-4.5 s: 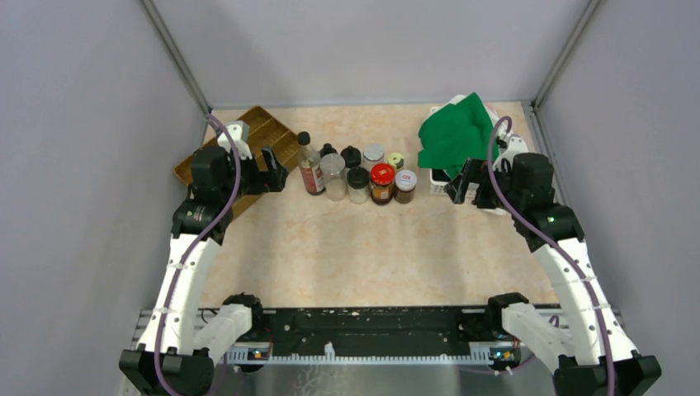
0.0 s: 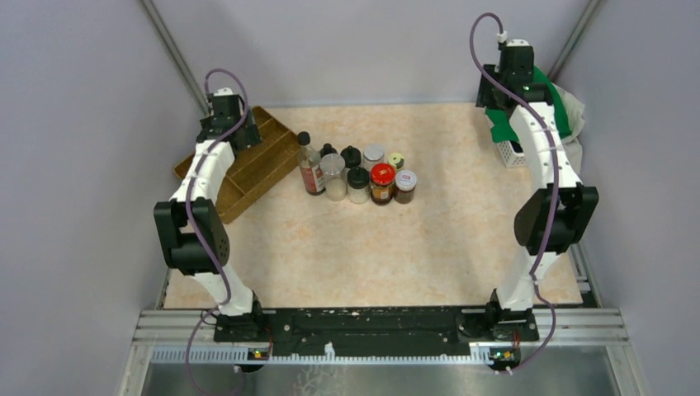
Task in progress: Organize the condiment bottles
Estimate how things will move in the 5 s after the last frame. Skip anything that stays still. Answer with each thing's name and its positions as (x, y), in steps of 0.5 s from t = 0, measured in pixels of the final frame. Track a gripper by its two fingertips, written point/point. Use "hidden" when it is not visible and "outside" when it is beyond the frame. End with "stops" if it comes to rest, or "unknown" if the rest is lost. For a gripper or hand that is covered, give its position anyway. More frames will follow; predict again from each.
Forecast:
wicker divided tray: (238, 164) (238, 164) (238, 164) (238, 161) (239, 156) (226, 93) (264, 76) (294, 135) (298, 195) (316, 229) (342, 247)
robot's left gripper: (224, 148)/(251, 140) (224, 157)/(241, 150) (224, 191)/(239, 181) (225, 197)/(237, 187) (238, 184)/(238, 184) (219, 133)/(219, 133) (235, 105)/(235, 105) (258, 182)/(258, 182) (269, 239)/(269, 239) (283, 259)/(283, 259) (315, 267)/(315, 267)
robot's right gripper: (483, 101)/(501, 102) (473, 107)/(490, 108) (459, 113)/(476, 114) (459, 118)/(475, 119) (455, 126)/(471, 126) (447, 141)/(463, 141) (449, 137)/(465, 137) (461, 134)/(478, 134) (471, 132)/(490, 132) (470, 138)/(489, 138) (469, 140)/(488, 140)

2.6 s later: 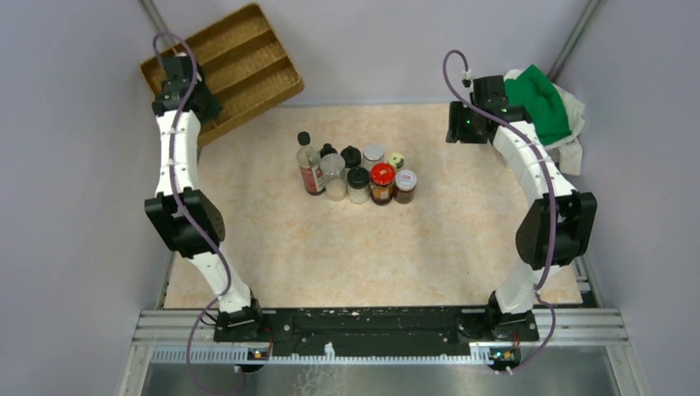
wicker divided tray: (222, 74) (277, 77) (295, 149) (299, 210) (322, 235) (346, 244) (360, 237) (368, 236) (370, 231) (368, 226) (365, 221)
red-lid sauce jar: (382, 184) (382, 184) (382, 184) (382, 184) (382, 184) (382, 182) (383, 179) (384, 176) (385, 171) (385, 166) (385, 162)
blue-label shaker jar: (373, 163) (373, 163) hidden (373, 163) (373, 163) (373, 162) (372, 160) (372, 157) (372, 153) (372, 149) (372, 145)
large clear jar with silver lid: (334, 177) (334, 177) hidden hidden (334, 177) (334, 177) (334, 175) (335, 173) (336, 170) (335, 166) (334, 161)
black-lid glass shaker: (359, 185) (359, 185) hidden hidden (359, 185) (359, 184) (359, 182) (360, 179) (361, 175) (361, 170) (361, 165)
white-lid brown jar: (405, 186) (405, 186) (405, 186) (405, 186) (405, 186) (405, 185) (406, 183) (406, 180) (407, 175) (407, 170) (406, 166)
small yellow-cap bottle: (395, 167) (395, 167) (395, 167) (395, 167) (395, 167) (395, 167) (395, 166) (396, 163) (396, 159) (396, 154) (396, 151)
robot's left gripper: (214, 115)/(214, 115) (254, 123)/(254, 123) (258, 197)/(258, 197) (271, 243)/(271, 243) (288, 262)/(288, 262) (319, 264)/(319, 264) (333, 261)/(333, 261) (340, 258)/(340, 258) (340, 256)/(340, 256) (341, 250)/(341, 250) (338, 246)/(338, 246)
robot's right gripper: (447, 140)/(463, 140) (451, 136)/(467, 136) (463, 133)/(481, 133) (471, 132)/(490, 132) (469, 140)/(488, 140) (469, 140)/(488, 140) (467, 148)/(486, 148) (466, 151)/(485, 151) stops

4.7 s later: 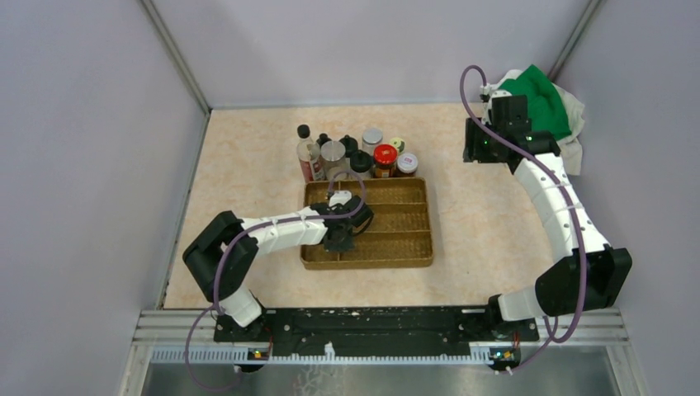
tall red-label bottle: (310, 158) (309, 153) (308, 148) (308, 144) (308, 143) hidden (308, 143) stops
robot's left gripper: (339, 247)/(339, 247) (337, 243)/(337, 243) (337, 237)/(337, 237) (337, 233)/(337, 233) (324, 232)/(335, 232) (314, 202)/(346, 203) (292, 139)/(330, 138) (279, 137)/(305, 135) (292, 137)/(314, 137) (294, 122)/(316, 121) (300, 124)/(311, 123)
robot's right gripper: (465, 155)/(484, 154) (465, 158)/(483, 157) (464, 161)/(482, 161) (464, 160)/(482, 160) (463, 164)/(482, 163) (464, 161)/(486, 161) (439, 129)/(468, 127) (435, 134)/(453, 133) (430, 142)/(448, 142) (424, 145)/(441, 145) (422, 148)/(438, 148)

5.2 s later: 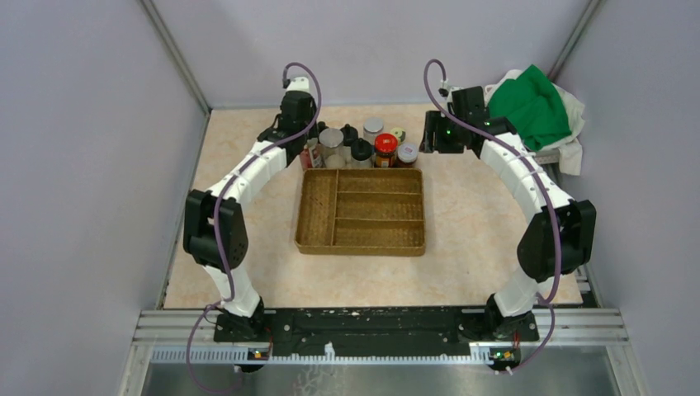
tall red-label bottle: (308, 144) (296, 153) (298, 152) (311, 178) (314, 180) (316, 177) (312, 174) stops
robot's left gripper: (298, 125)/(309, 124) (286, 123)/(298, 123) (288, 122)/(301, 122) (301, 154)/(313, 156) (305, 160)/(317, 162) (313, 155)/(325, 158) (309, 150)/(321, 153) (298, 141)/(330, 147) (290, 108)/(326, 112) (299, 120)/(319, 123) (297, 122)/(317, 125)
robot's right gripper: (421, 149)/(437, 149) (417, 153)/(433, 153) (418, 153)/(434, 153) (421, 157)/(438, 157) (422, 161)/(439, 161) (422, 164)/(439, 164) (421, 166)/(438, 166) (420, 166)/(439, 166) (398, 139)/(416, 135) (385, 145)/(401, 140) (379, 143)/(397, 136)

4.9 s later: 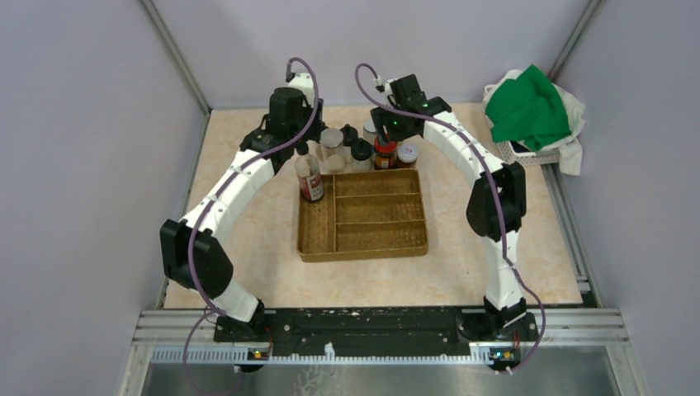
red-lid sauce jar: (385, 152) (383, 153) (384, 152) (385, 152) (387, 151) (390, 149) (382, 156) (351, 183) (329, 197) (322, 199) (316, 200)
robot's left gripper: (297, 121)/(317, 124) (297, 124)/(317, 127) (298, 127)/(317, 130) (297, 128)/(316, 130) (297, 128)/(316, 130) (299, 130)/(317, 132) (297, 130)/(316, 133) (284, 124)/(304, 124) (246, 139)/(268, 135) (243, 149)/(265, 145) (246, 149)/(267, 146)
robot's right gripper: (379, 143)/(397, 136) (374, 145)/(397, 136) (374, 151)/(397, 142) (375, 151)/(395, 143) (377, 150)/(395, 143) (382, 150)/(401, 143) (380, 147)/(400, 137) (338, 183)/(355, 168) (318, 191)/(335, 176) (307, 200)/(322, 185) (306, 200)/(322, 185)

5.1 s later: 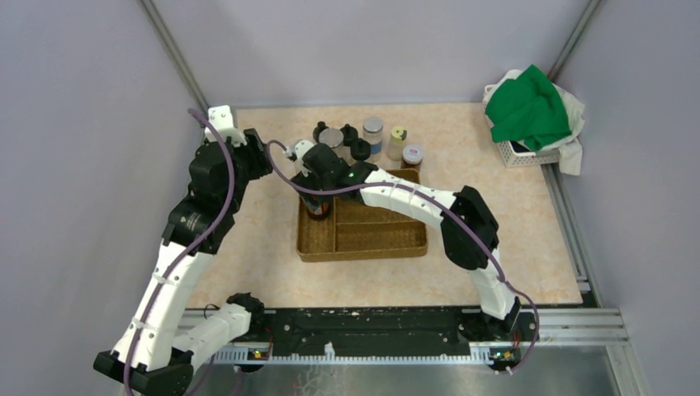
blue-label shaker jar: (373, 137) (373, 137) hidden (373, 137) (373, 137) (373, 137) (373, 137) (373, 135) (379, 129) (377, 128) (361, 196)
robot's left gripper: (246, 149)/(267, 146) (250, 149)/(271, 146) (271, 133)/(291, 132) (293, 112)/(311, 112) (308, 120)/(324, 122) (315, 127)/(331, 129) (317, 127)/(333, 129) (317, 127)/(333, 129) (311, 121)/(329, 124) (297, 108)/(318, 110) (288, 109)/(310, 110)
robot's right gripper: (306, 200)/(322, 185) (296, 189)/(317, 170) (345, 117)/(371, 105) (373, 113)/(396, 106) (364, 122)/(385, 115) (361, 125)/(382, 118) (363, 134)/(379, 128) (362, 131)/(378, 125) (370, 121)/(387, 115) (368, 118)/(388, 108) (348, 197)/(364, 183)

